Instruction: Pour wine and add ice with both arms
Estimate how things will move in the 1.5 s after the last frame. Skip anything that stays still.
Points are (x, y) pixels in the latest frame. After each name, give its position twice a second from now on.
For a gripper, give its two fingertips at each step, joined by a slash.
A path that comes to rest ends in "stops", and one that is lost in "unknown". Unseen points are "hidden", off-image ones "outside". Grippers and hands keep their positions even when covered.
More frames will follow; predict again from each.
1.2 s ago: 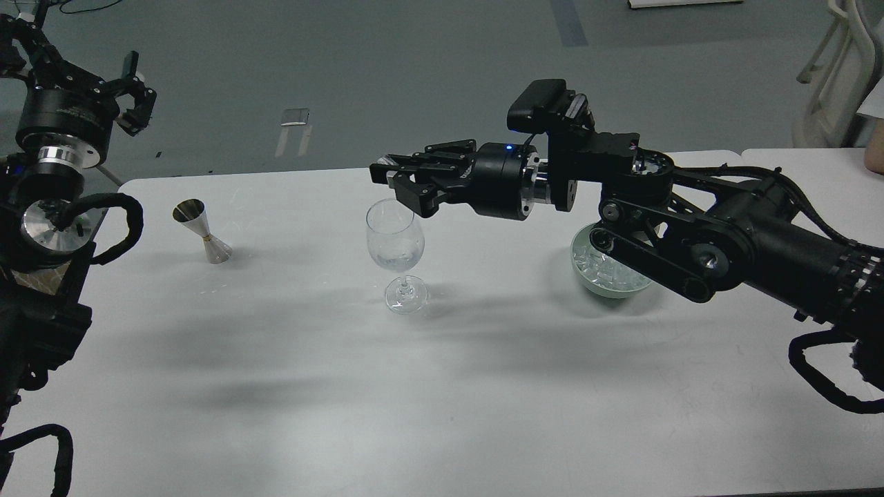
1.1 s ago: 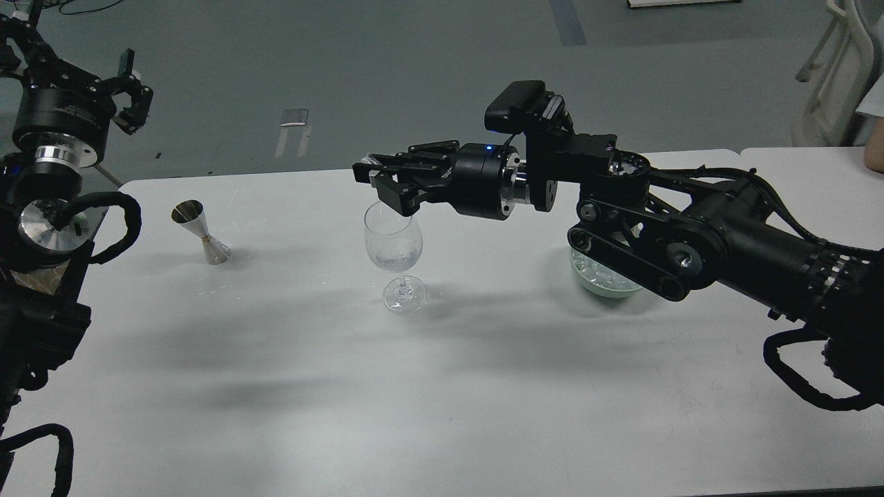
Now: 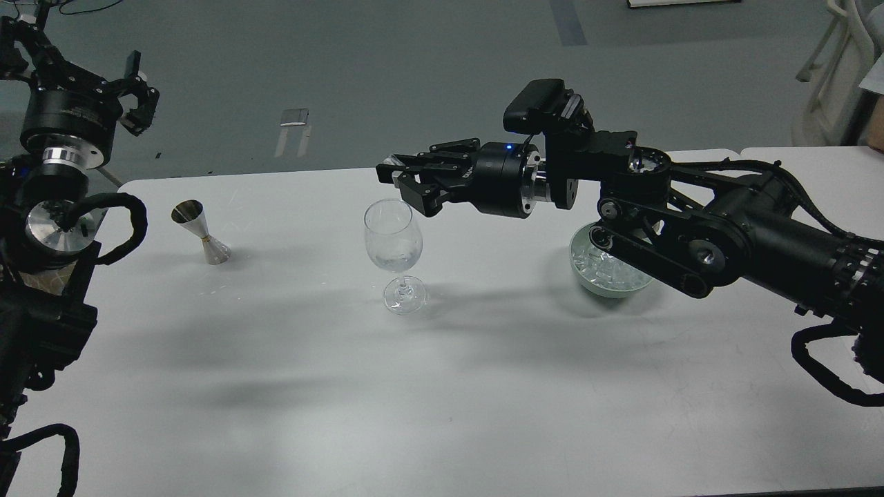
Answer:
clear ice cube: (391, 163) (392, 188) (396, 254) (396, 254)
robot's right gripper: (382, 179)/(390, 171) (378, 194)/(398, 175) (376, 171)/(415, 139) outside

